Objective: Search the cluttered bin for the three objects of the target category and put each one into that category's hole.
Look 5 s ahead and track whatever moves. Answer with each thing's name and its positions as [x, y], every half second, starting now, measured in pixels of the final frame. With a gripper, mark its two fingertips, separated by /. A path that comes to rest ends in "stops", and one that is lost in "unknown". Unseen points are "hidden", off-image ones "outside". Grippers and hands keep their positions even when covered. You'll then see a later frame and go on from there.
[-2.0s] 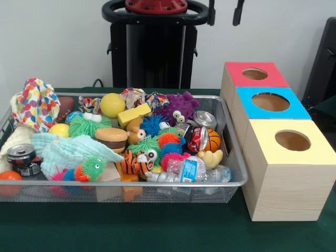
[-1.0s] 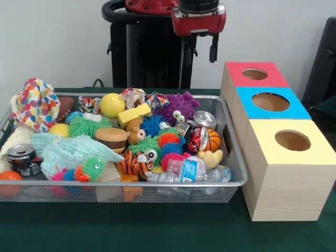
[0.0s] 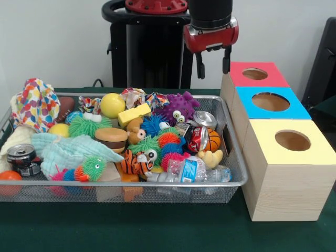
gripper: [221, 72]/[203, 76] [222, 81]/[204, 86] [227, 91]/[208, 96] [245, 107]/[226, 114] [255, 118]/[235, 125] [253, 120]/[232, 127] [243, 121]/[221, 127] [224, 123]/[201, 129] [208, 126]/[186, 131] [202, 128]/[180, 133] [199, 129]/[178, 134]

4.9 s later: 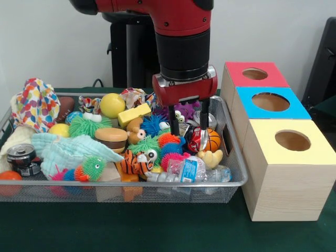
gripper: [199, 129]/[178, 134] [199, 128]/[179, 133] [200, 127]/[180, 133] [198, 128]/[180, 134] [206, 128]/[188, 134] [214, 131]/[196, 138] [219, 135]/[201, 141] [226, 138]/[208, 145] [229, 138]/[212, 145] [227, 140]/[209, 147] [226, 140]/[208, 147]

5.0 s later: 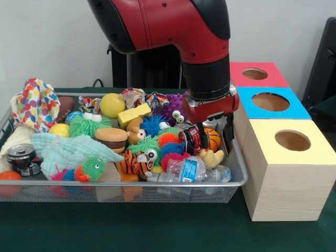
gripper: [226, 140]/[208, 147] [228, 142]/[211, 148] [222, 145]/[204, 151] [213, 148]/[196, 154] [211, 149]/[195, 155] [211, 150]/[195, 156] [206, 151]/[189, 157] [205, 151]/[188, 157] [207, 152]/[190, 158] [211, 151]/[194, 158] [222, 151]/[205, 158]

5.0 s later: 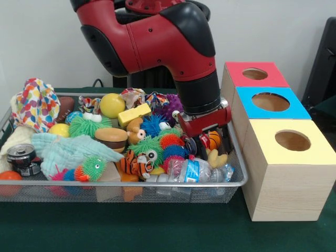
white baseball: [198, 171] [199, 171] [200, 171] [200, 172] [200, 172] [200, 172] [200, 172] [199, 172] [195, 171] [193, 171] [191, 171]
gripper: [222, 151]/[205, 158] [226, 152]/[209, 159] [226, 152]/[209, 159] [225, 153]/[209, 160] [225, 154]/[209, 160] [224, 155]/[209, 161] [223, 155]/[208, 161] [223, 155]/[207, 160] [215, 152]/[200, 157] [207, 152]/[192, 157] [203, 153]/[187, 158]

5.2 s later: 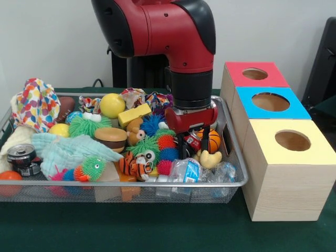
tan animal toy: [209, 159] [208, 159] [207, 160] [207, 160] [209, 160] [211, 157] [213, 156] [215, 156] stops
white baseball: [190, 171] [189, 171] [188, 171] [188, 170] [189, 170] [192, 167] [195, 166] [197, 166] [198, 166] [198, 169] [198, 169]
gripper: [201, 153]/[186, 158] [199, 154]/[183, 159] [198, 155]/[182, 160] [199, 154]/[182, 160] [202, 152]/[185, 157] [205, 149]/[188, 154] [211, 147]/[195, 153] [219, 148]/[202, 154] [223, 149]/[207, 155] stops

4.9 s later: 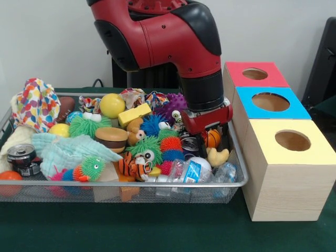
tan animal toy: [216, 157] [216, 157] [216, 157] [216, 157] [216, 158] [216, 158] [216, 159] [216, 160] [215, 167] [215, 174] [215, 174]
clear bottle with blue label: [193, 173] [193, 173] [193, 173] [193, 173] [193, 173] [192, 173] [192, 174] [187, 173] [154, 169] [149, 172] [149, 172]
white baseball: [198, 169] [198, 169] [198, 170] [198, 170] [198, 170] [198, 171] [198, 171] [198, 170] [191, 164] [193, 172] [193, 172]
crushed clear bottle with white cap: [191, 179] [191, 179] [191, 179] [191, 179] [191, 179] [191, 179] [191, 179] [190, 180] [188, 185] [185, 186] [185, 186]
gripper: [223, 150]/[207, 156] [223, 150]/[208, 156] [223, 150]/[208, 156] [223, 151]/[209, 157] [223, 152]/[208, 158] [223, 153]/[209, 159] [223, 154]/[209, 160] [223, 156]/[213, 160] [215, 169]/[215, 169] [214, 175]/[214, 175] [215, 175]/[215, 175]

